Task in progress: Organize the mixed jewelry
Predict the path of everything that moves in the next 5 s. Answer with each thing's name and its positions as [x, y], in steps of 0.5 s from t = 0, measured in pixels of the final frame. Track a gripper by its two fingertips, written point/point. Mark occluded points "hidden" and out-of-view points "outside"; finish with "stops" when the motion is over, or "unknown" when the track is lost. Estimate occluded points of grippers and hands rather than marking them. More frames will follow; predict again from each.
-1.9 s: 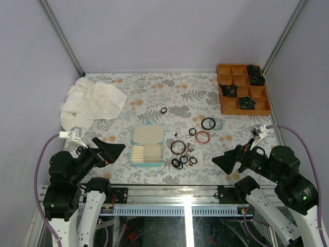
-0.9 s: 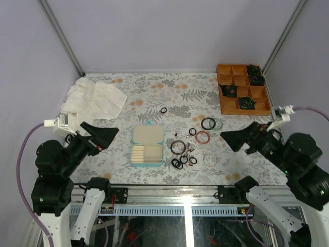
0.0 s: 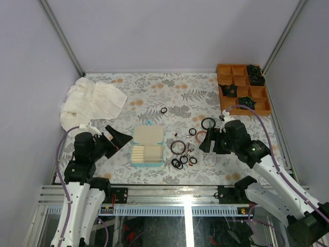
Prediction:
orange bangle: [203, 137] [203, 137] [203, 137] [203, 137] [203, 137] [205, 136] [206, 134] [198, 131] [176, 136] [162, 139] [156, 145]
robot's left gripper: [121, 146]/[131, 137] [141, 148]/[154, 142] [141, 144]/[154, 139] [136, 146]/[149, 140] [136, 146]/[149, 140] [136, 146]/[149, 140] [135, 146]/[148, 140] [134, 146]/[147, 140] [131, 144]/[142, 139] [120, 135]/[130, 131] [117, 138]/[126, 134]
robot's right gripper: [200, 147]/[213, 148] [201, 143]/[210, 143] [197, 136]/[204, 136] [199, 137]/[203, 137] [196, 140]/[201, 140] [198, 140]/[199, 140] [198, 133]/[200, 133] [192, 131]/[193, 131] [166, 136]/[167, 135] [155, 142]/[156, 141] [149, 147]/[150, 147]

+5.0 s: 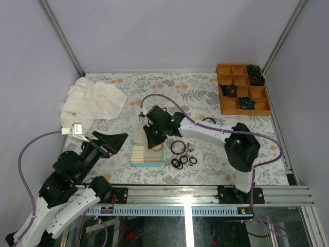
orange bangle: [156, 145] [156, 148] [155, 152] stops
robot's left gripper: [117, 138]/[126, 134] [116, 141]/[124, 136] [116, 142]/[125, 137] [115, 142]/[125, 138] [116, 143]/[126, 138] [119, 141]/[132, 135] [133, 134]/[147, 127] [139, 132]/[153, 126] [132, 133]/[146, 127] [128, 138]/[141, 131] [127, 139]/[140, 132]
robot's right gripper: [149, 147]/[150, 147] [146, 154]/[147, 153] [148, 156]/[149, 156] [148, 156]/[149, 155] [147, 155]/[151, 153] [159, 153]/[165, 150] [180, 165]/[185, 161] [184, 169]/[189, 166] [180, 169]/[184, 167] [175, 167]/[178, 165] [172, 166]/[176, 164]

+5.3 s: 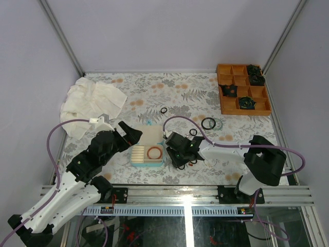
robot's left gripper: [127, 139]/[140, 132] [127, 139]/[141, 132] [127, 139]/[141, 132] [127, 140]/[141, 132] [127, 140]/[141, 133] [125, 140]/[138, 133] [121, 140]/[133, 133] [116, 142]/[127, 135] stops
robot's right gripper: [174, 165]/[177, 163] [176, 165]/[180, 163] [178, 168]/[181, 166] [179, 170]/[181, 168] [180, 167]/[181, 167] [176, 161]/[176, 161] [157, 151]/[157, 151] [147, 157]/[147, 157] stops

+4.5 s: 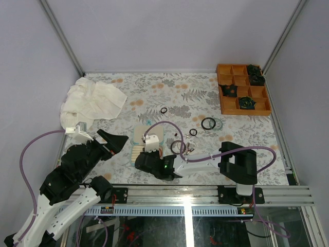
robot's right gripper: [145, 159]/[145, 159] [146, 159]/[146, 159] [145, 160]/[146, 160] [145, 160]/[145, 160] [146, 159]/[146, 158] [146, 161]/[146, 161] [143, 163]/[146, 161] [141, 165]/[146, 163] [147, 158]/[152, 156] stops

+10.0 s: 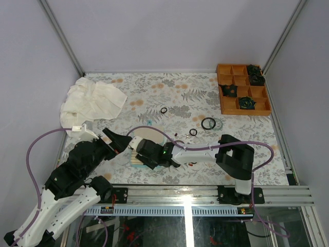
robot's left gripper: [118, 145]/[130, 137] [118, 145]/[130, 137] [118, 144]/[130, 137] [119, 144]/[130, 137] [122, 142]/[133, 136] [120, 142]/[131, 136] [113, 143]/[123, 136] [114, 143]/[123, 136] [114, 143]/[124, 136] stops

